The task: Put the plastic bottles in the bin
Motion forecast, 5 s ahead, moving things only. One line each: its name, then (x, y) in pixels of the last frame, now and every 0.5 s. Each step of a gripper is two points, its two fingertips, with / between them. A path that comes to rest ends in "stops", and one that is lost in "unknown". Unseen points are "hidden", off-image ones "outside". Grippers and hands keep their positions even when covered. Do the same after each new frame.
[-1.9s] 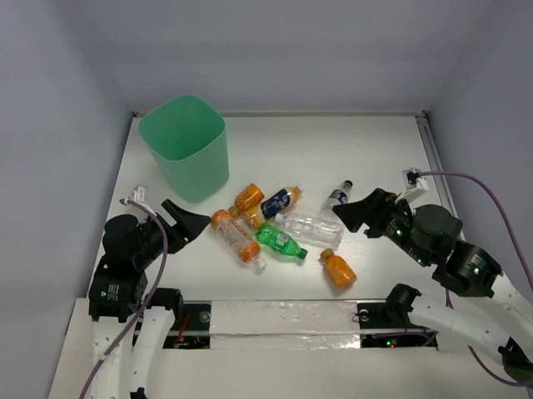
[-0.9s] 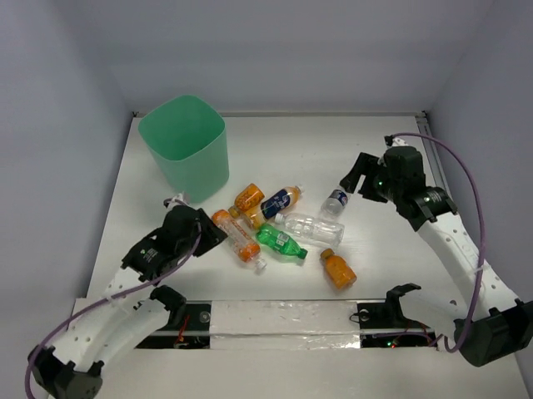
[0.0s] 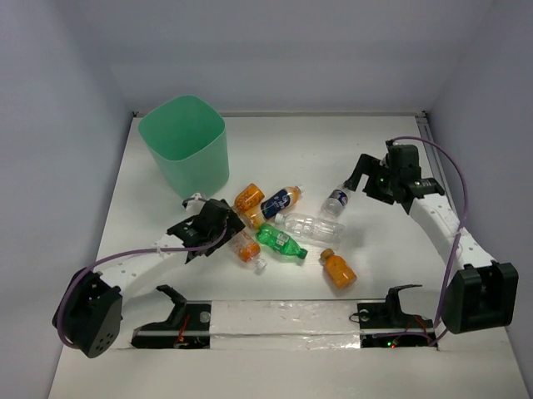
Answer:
long bottle with orange and white label: (236, 239) (236, 243) (234, 230) (196, 133) (178, 135) hidden hidden hidden hidden hidden hidden
small clear bottle with black cap: (336, 201) (335, 203) (338, 204) (344, 184) (311, 147) (243, 141) (167, 143) (182, 147) hidden hidden hidden
robot's left gripper: (218, 242)/(241, 224) (224, 240)/(239, 230) (222, 228)/(234, 220) (183, 127)/(197, 116) (141, 108)/(165, 89) (154, 121)/(163, 113) (188, 179)/(197, 175) (227, 200)/(245, 198) (234, 190)/(257, 191) (240, 192)/(261, 192) (243, 196)/(260, 196)
robot's right gripper: (346, 185)/(369, 194) (338, 192)/(360, 202) (329, 194)/(347, 205) (336, 181)/(349, 189) (314, 145)/(327, 150) (208, 101)/(222, 105) (184, 108)/(204, 118) (258, 140)/(258, 140) (302, 225)/(303, 225) (289, 235)/(307, 232) (271, 234)/(291, 227)

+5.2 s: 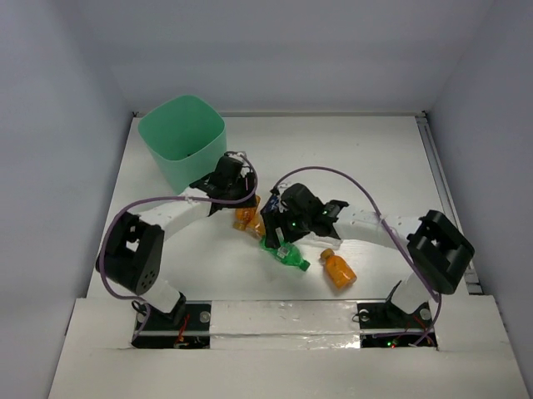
small orange bottle: (246, 210) (248, 202) (253, 200) (257, 203) (252, 205) (233, 184) (205, 152) (186, 137) (178, 148) stops
green bottle: (284, 252) (283, 260) (281, 263) (281, 264) (280, 264) (274, 249) (266, 226) (246, 187) (206, 123) hidden hidden
robot's left gripper: (239, 202)/(255, 202) (237, 211)/(246, 210) (229, 214)/(253, 212) (242, 191)/(267, 189) (247, 198)/(262, 198) (243, 183)/(260, 182) (191, 101)/(211, 95) (166, 108)/(193, 97) (182, 165)/(185, 164) (208, 206)/(219, 203) (246, 220)/(267, 221)
robot's right gripper: (266, 245)/(285, 237) (265, 260)/(281, 252) (267, 264)/(285, 255) (268, 266)/(284, 258) (269, 265)/(284, 258) (270, 264)/(285, 257) (270, 248)/(284, 242) (224, 177)/(241, 171) (189, 108)/(206, 112) (185, 100)/(207, 108) (271, 146)/(271, 146)

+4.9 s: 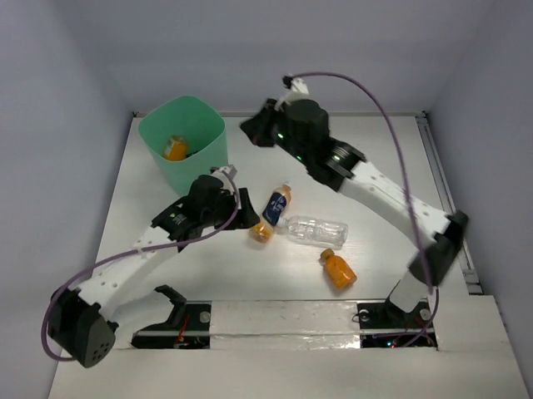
orange bottle with blue label: (272, 214) (272, 214) (272, 214) (266, 216) (240, 184) (202, 116) (186, 130) (190, 150) stops
small orange bottle: (338, 268) (338, 268) (338, 268) (332, 268) (321, 263) (311, 246) (271, 188) (196, 111) (171, 150) stops
robot's left gripper: (239, 219)/(258, 219) (255, 209)/(278, 211) (260, 210)/(283, 213) (264, 212)/(276, 214) (250, 204)/(262, 206) (185, 99)/(198, 96) (157, 105)/(184, 91) (143, 104)/(169, 91) (195, 108)/(206, 104) (303, 191)/(305, 192) (318, 207)/(333, 228)
robot's right gripper: (244, 123)/(244, 123) (325, 238)/(331, 238) (326, 257)/(356, 259) (316, 271)/(344, 267) (313, 272)/(333, 269) (304, 257)/(322, 253) (261, 194)/(278, 191) (185, 117)/(204, 118) (206, 128)/(219, 129) (374, 164)/(374, 164) (386, 188)/(407, 203)

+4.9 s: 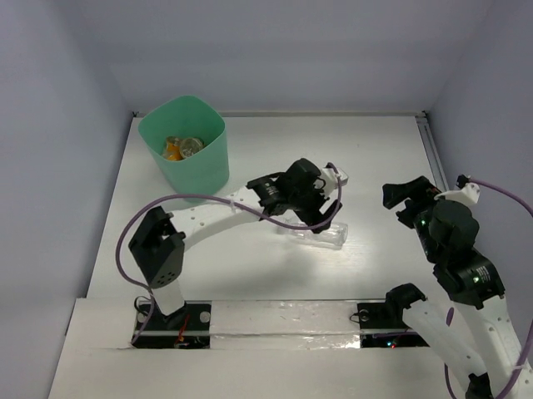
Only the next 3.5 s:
large clear bottle: (313, 231) (307, 220) (299, 204) (207, 81) (186, 114) (188, 130) (193, 133) (193, 132)
robot's left gripper: (313, 206)/(329, 226) (321, 219)/(334, 241) (313, 213)/(321, 224) (204, 58)/(221, 57) (165, 96)/(182, 92) (161, 87)/(196, 81) (164, 107)/(197, 100) (152, 133)/(183, 126)
robot's right gripper: (387, 183)/(407, 198) (382, 189)/(404, 203) (379, 189)/(401, 201) (367, 186)/(388, 195) (363, 190)/(384, 197) (362, 191)/(382, 197) (387, 170)/(388, 171) (420, 155)/(444, 161)

